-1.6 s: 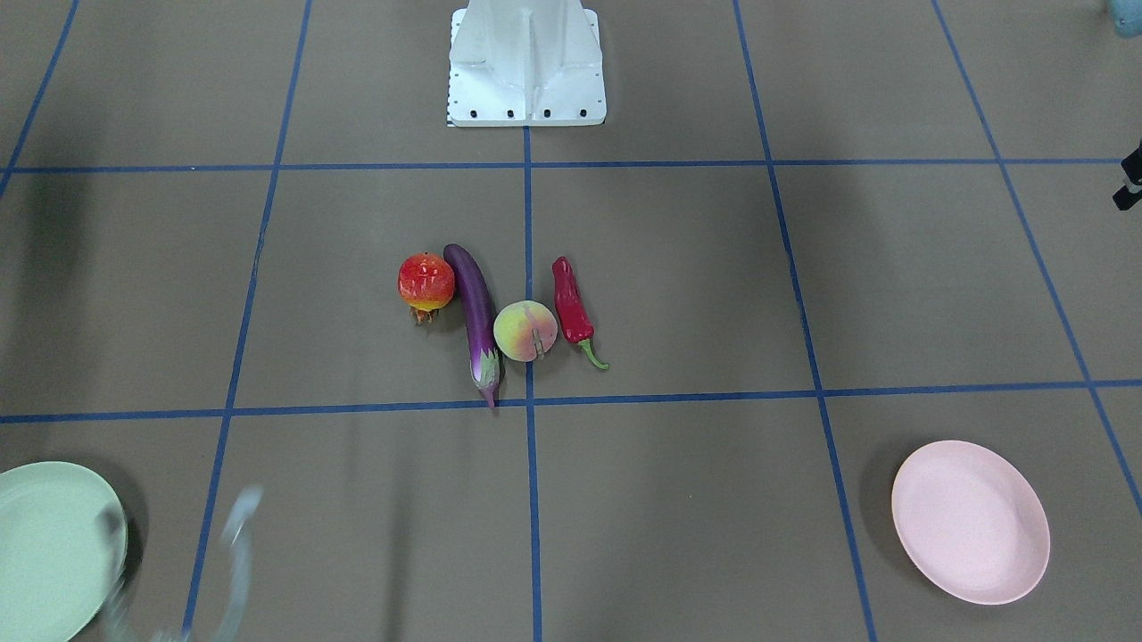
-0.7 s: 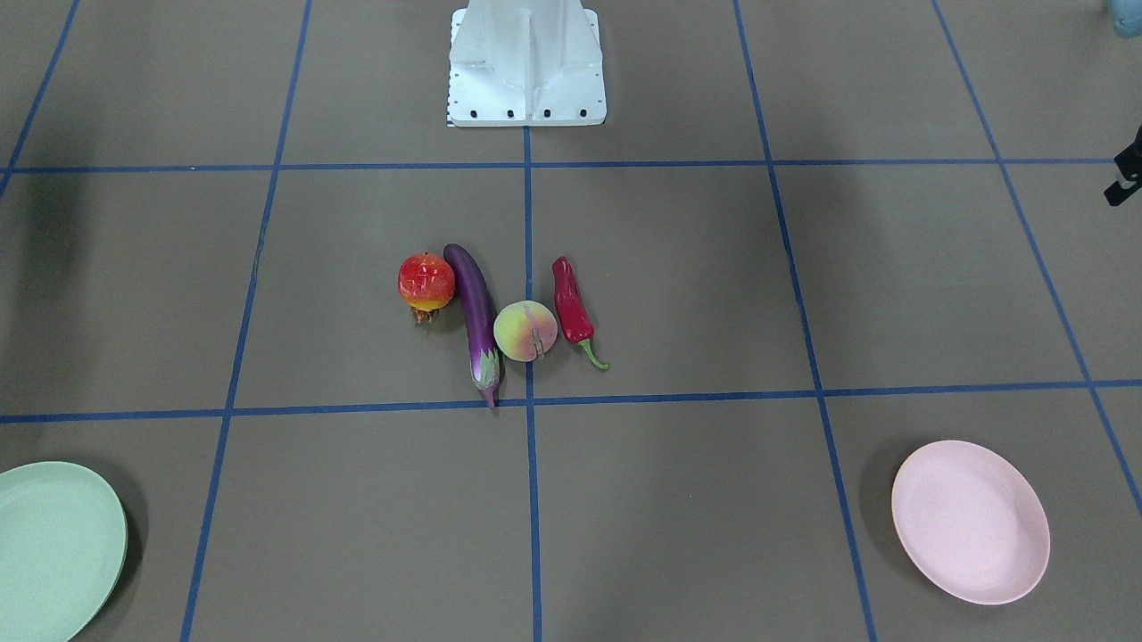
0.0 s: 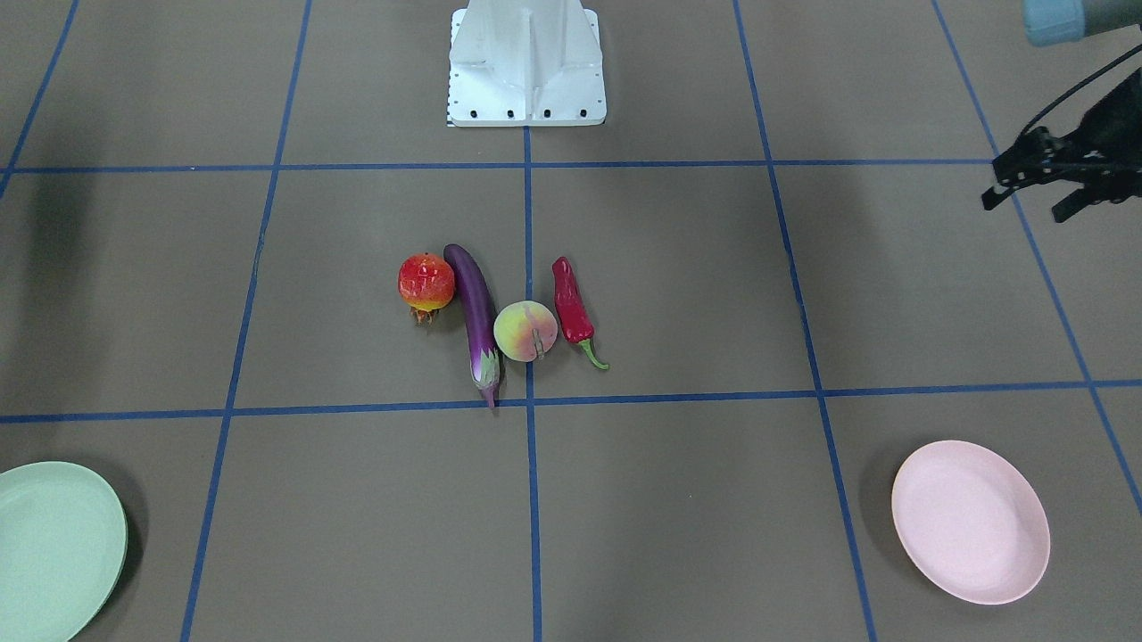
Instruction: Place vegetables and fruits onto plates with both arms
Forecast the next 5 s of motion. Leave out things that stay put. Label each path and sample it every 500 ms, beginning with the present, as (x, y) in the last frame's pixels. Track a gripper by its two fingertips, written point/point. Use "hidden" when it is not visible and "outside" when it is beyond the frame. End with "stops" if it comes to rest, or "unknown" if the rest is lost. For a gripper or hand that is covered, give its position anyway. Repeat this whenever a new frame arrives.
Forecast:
red chili pepper: (575, 310) (575, 310) (575, 310) (575, 310) (575, 310) (575, 310) (575, 310) (571, 317) (616, 336) (684, 361) (725, 366)
robot's left gripper: (1049, 220)/(983, 207) (797, 237)/(733, 223) (673, 272)/(611, 257) (623, 296)/(562, 282) (607, 302)/(549, 288) (603, 302)/(545, 288) (597, 302)/(546, 291) (575, 299)/(557, 295) (609, 326)/(588, 322) (734, 348)/(713, 344) (769, 353)/(748, 349)
robot's right gripper: outside outside outside (31, 300)/outside (128, 303)/(62, 310) (164, 301)/(100, 307) (174, 300)/(110, 306) (188, 303)/(125, 308) (291, 311)/(228, 310) (399, 294)/(340, 285) (453, 276)/(396, 265)

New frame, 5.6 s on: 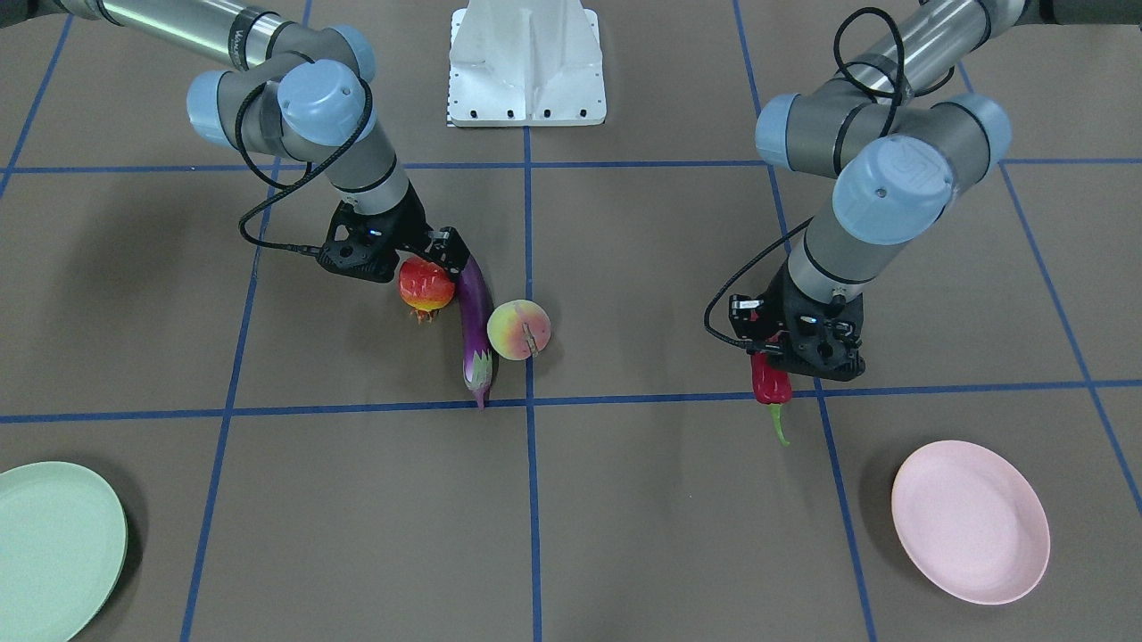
red pomegranate: (426, 284) (421, 289) (391, 312) (290, 388) (189, 463) (74, 526) (22, 549) (2, 562) stops
red chili pepper: (769, 371) (841, 404) (903, 439) (939, 482) (975, 524) (974, 533) stops
robot's left gripper: (770, 353)/(749, 349) (794, 364)/(772, 361) (933, 421)/(909, 418) (1003, 492)/(980, 494) (999, 519)/(964, 525) (979, 526)/(904, 538) (803, 466)/(732, 480) (653, 385)/(586, 402) (557, 300)/(490, 313) (515, 254)/(454, 263) (503, 269)/(444, 278)
robot's right gripper: (457, 280)/(401, 268) (455, 285)/(407, 274) (440, 297)/(392, 285) (370, 346)/(320, 330) (236, 447)/(181, 429) (111, 527)/(51, 506) (33, 556)/outside (22, 563)/outside (29, 560)/outside (56, 541)/outside (65, 516)/outside

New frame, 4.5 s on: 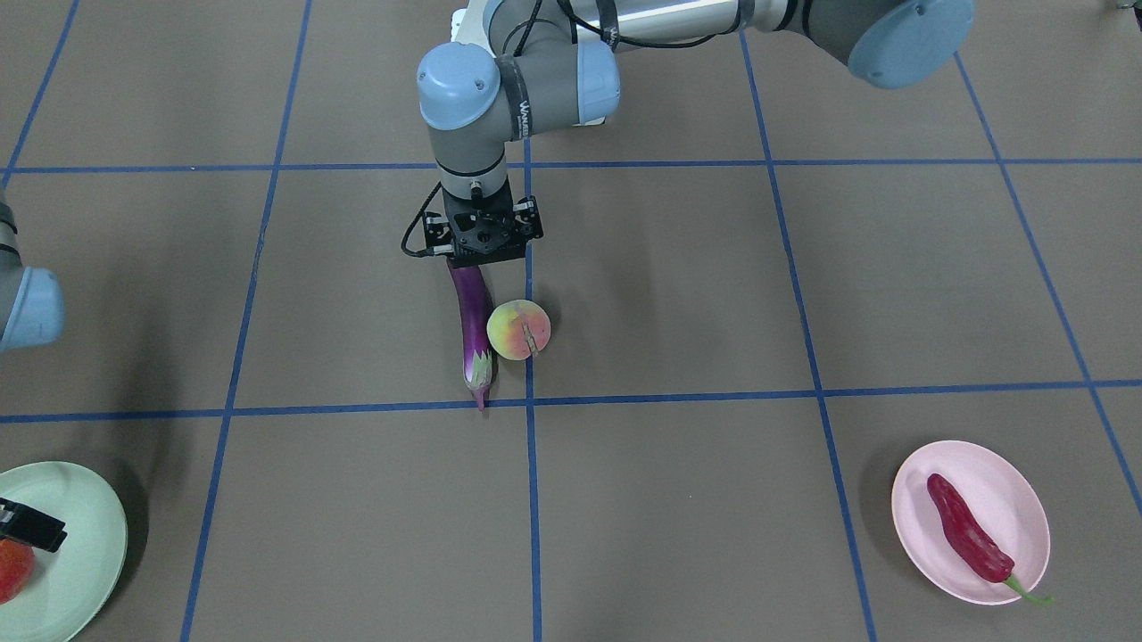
purple eggplant: (473, 323) (459, 318) (446, 314) (432, 309) (542, 365) (670, 430) (804, 476) (939, 516) (1039, 540) (1033, 539) (1026, 537)
robot's left gripper: (514, 254)/(454, 263) (503, 270)/(444, 279) (495, 276)/(448, 284) (449, 263)/(423, 266) (488, 282)/(459, 287) (660, 368)/(633, 376) (851, 449)/(824, 458) (990, 490)/(964, 503) (1015, 486)/(991, 500) (1008, 485)/(985, 498) (1001, 480)/(970, 497)
robot's right gripper: (57, 539)/outside (65, 516)/outside (70, 505)/(1, 488) (134, 483)/(66, 465) (291, 412)/(230, 394) (428, 344)/(369, 328) (513, 311)/(455, 298) (525, 305)/(468, 292) (536, 310)/(478, 297) (544, 322)/(486, 309) (549, 331)/(492, 318)

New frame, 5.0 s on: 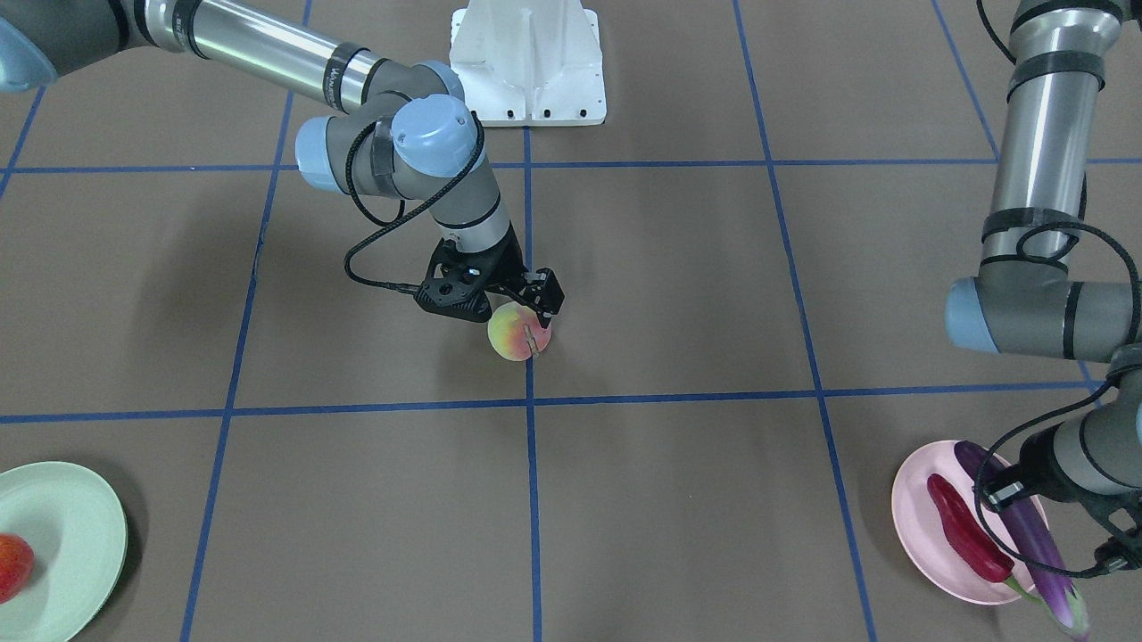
peach: (519, 330) (517, 330) (476, 347) (324, 412) (173, 477) (121, 491) (90, 494) (59, 497) (50, 498) stops
red chili pepper: (973, 533) (962, 543) (955, 551) stops
robot's left gripper: (1000, 480)/(967, 497) (998, 472)/(940, 504) (978, 470)/(921, 503) (971, 467)/(914, 499) (973, 452)/(917, 483) (972, 447)/(916, 477) (968, 446)/(911, 476) (975, 394)/(917, 416) (998, 297)/(937, 302) (1047, 249)/(982, 243) (1128, 209)/(1058, 200)
robot's right gripper: (549, 332)/(493, 318) (549, 337)/(494, 322) (533, 343)/(487, 328) (406, 399)/(358, 380) (218, 473)/(163, 456) (103, 515)/(45, 496) (85, 522)/(18, 500) (16, 487)/outside outside outside outside

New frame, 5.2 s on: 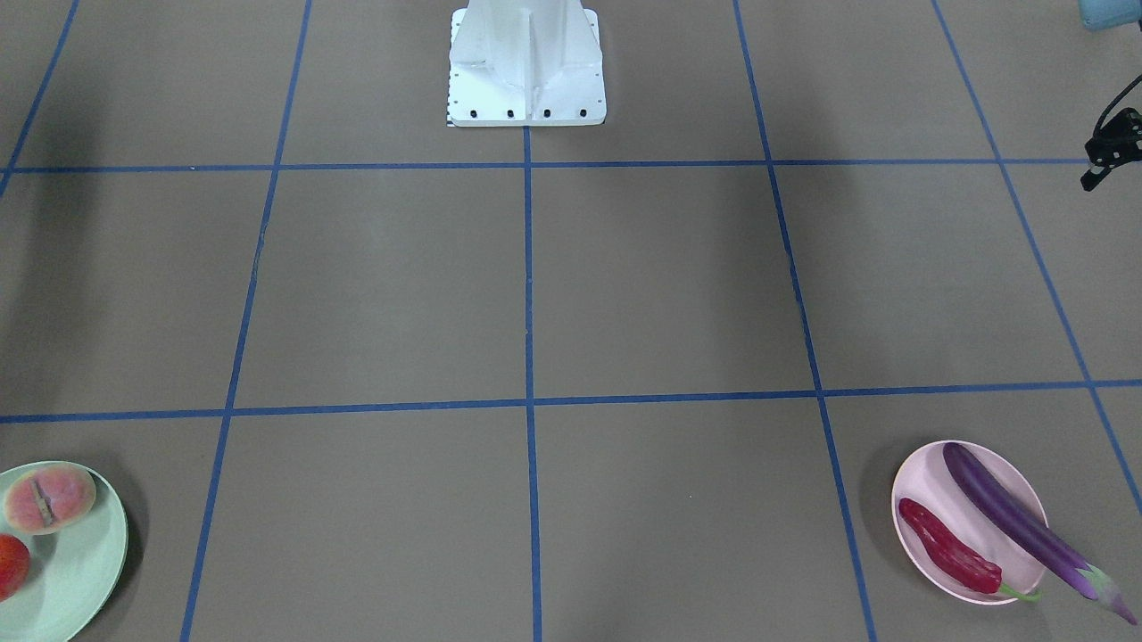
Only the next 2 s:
robot's left gripper: outside/(1086, 190) outside/(1110, 198) outside/(1101, 202) stops

